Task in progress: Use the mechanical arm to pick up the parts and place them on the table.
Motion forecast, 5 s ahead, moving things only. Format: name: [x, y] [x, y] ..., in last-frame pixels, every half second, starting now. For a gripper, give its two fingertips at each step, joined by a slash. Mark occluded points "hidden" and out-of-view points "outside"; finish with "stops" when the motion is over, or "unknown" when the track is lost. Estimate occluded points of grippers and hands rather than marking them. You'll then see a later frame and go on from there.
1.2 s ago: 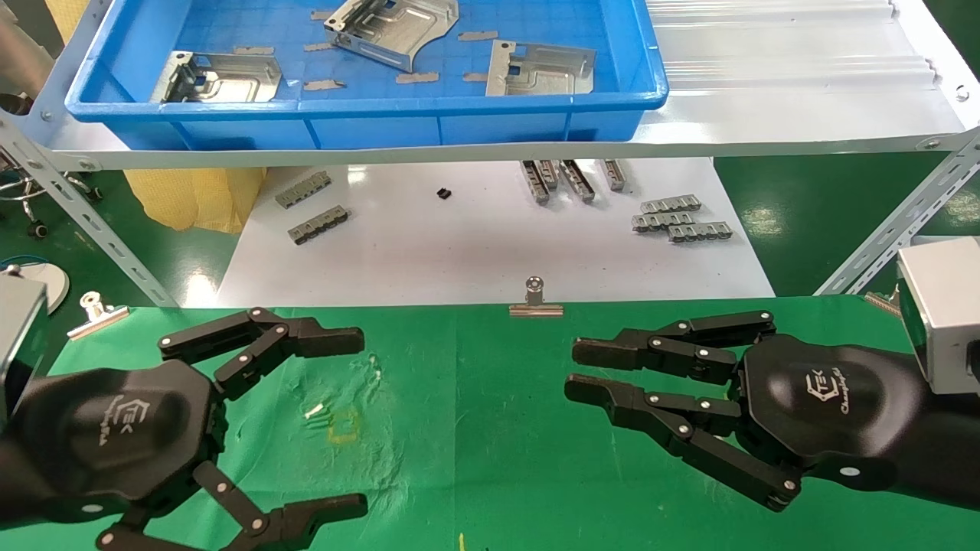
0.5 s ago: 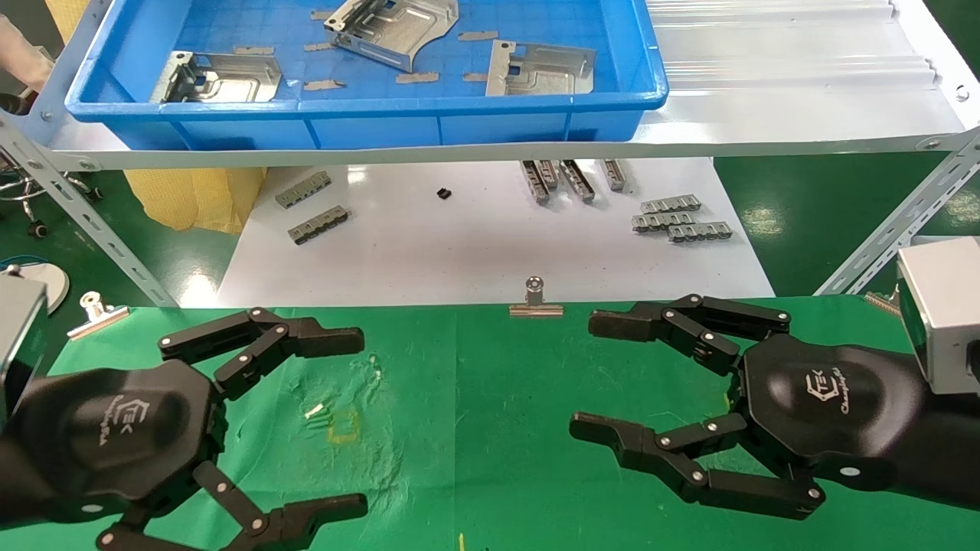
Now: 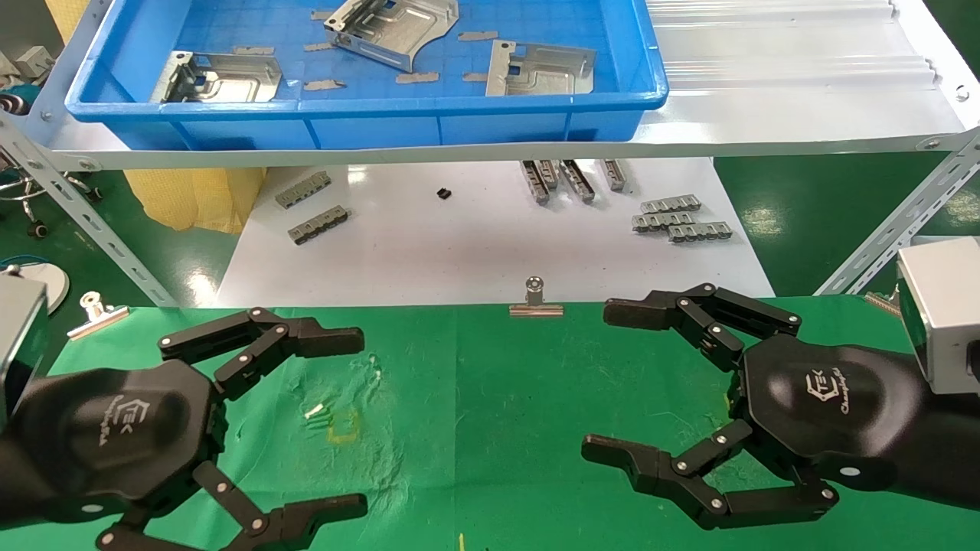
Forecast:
stamped metal bracket: [394, 24] [394, 24] [394, 24] [394, 24] [394, 24] [394, 24] [394, 24] [394, 24] [400, 13] [415, 3] [430, 63]
robot's left gripper: [368, 475]/[362, 342] [368, 475]/[362, 342] [368, 475]/[362, 342] [378, 391]/[365, 270] [420, 48]/outside outside [395, 6]/outside [384, 13]/outside outside outside outside
robot's right gripper: [642, 425]/[647, 326] [641, 425]/[647, 326] [630, 405]/[635, 338] [624, 382]/[626, 356] [623, 371]/[624, 365] [623, 371]/[624, 365] [623, 371]/[624, 365] [623, 371]/[624, 365] [623, 371]/[624, 365] [623, 376]/[625, 360] [627, 397]/[631, 344]

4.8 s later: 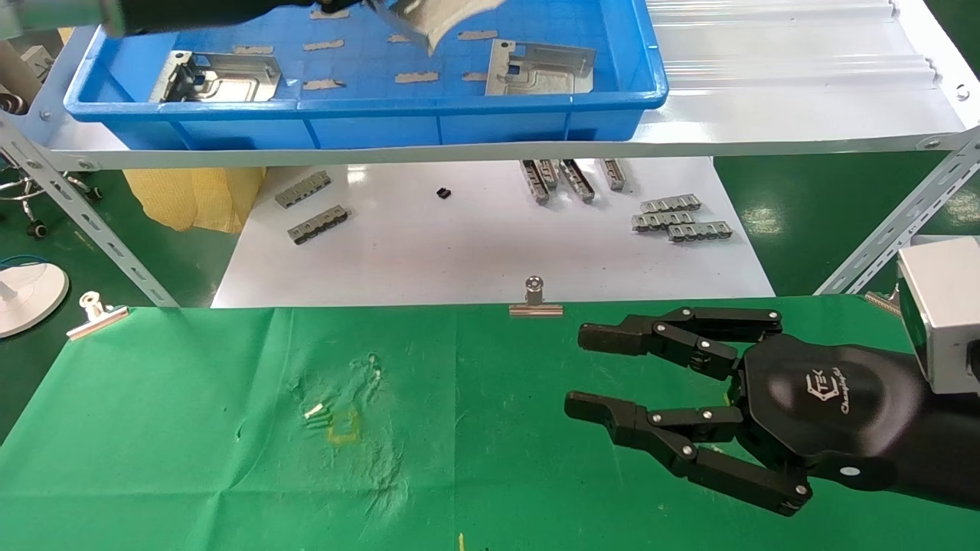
stamped metal bracket: [430, 0] [430, 158] [381, 287] [332, 416] [332, 423] [331, 430] stops
robot's left gripper: outside [394, 72]/[390, 58] [334, 264]/[333, 250] [337, 367]/[337, 356] [339, 387]/[339, 376] [349, 386]/[348, 364] [349, 394]/[344, 345] [363, 400]/[352, 328] [373, 398]/[359, 315] [374, 410]/[361, 313] [369, 458]/[362, 334]
robot's right gripper: [624, 386]/[627, 351] [634, 414]/[640, 332] [644, 429]/[650, 324] stops

